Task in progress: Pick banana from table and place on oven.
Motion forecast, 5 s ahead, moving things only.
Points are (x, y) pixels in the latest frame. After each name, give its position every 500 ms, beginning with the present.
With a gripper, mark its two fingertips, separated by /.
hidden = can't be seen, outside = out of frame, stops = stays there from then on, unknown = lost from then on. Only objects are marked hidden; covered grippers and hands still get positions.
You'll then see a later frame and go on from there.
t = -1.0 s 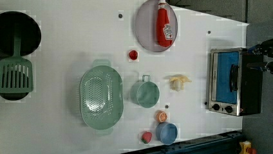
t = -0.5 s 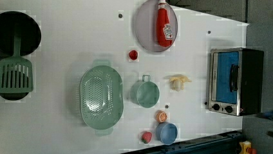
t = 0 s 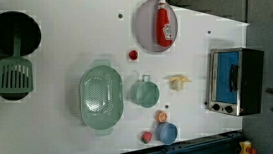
peeled toy banana: (178, 82) (178, 82) (178, 82) (177, 81) (178, 76) (191, 70) (222, 65) (238, 70) (253, 76) (265, 78) (263, 71)
black robot gripper: (266, 90)/(272, 108) (206, 78)/(215, 94) (183, 75)/(192, 88) (168, 81)/(178, 92) (168, 81)/(174, 86) (180, 76)/(184, 80) (210, 72)/(214, 77) (226, 77)/(230, 81) (243, 82)/(246, 86) (256, 84)/(259, 88) (257, 75)/(260, 79)

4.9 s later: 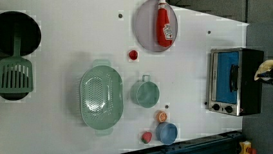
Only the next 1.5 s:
peeled toy banana: (265, 71) (257, 71) stops
black robot gripper: (256, 76)/(259, 80) (259, 74)/(263, 74) outside outside

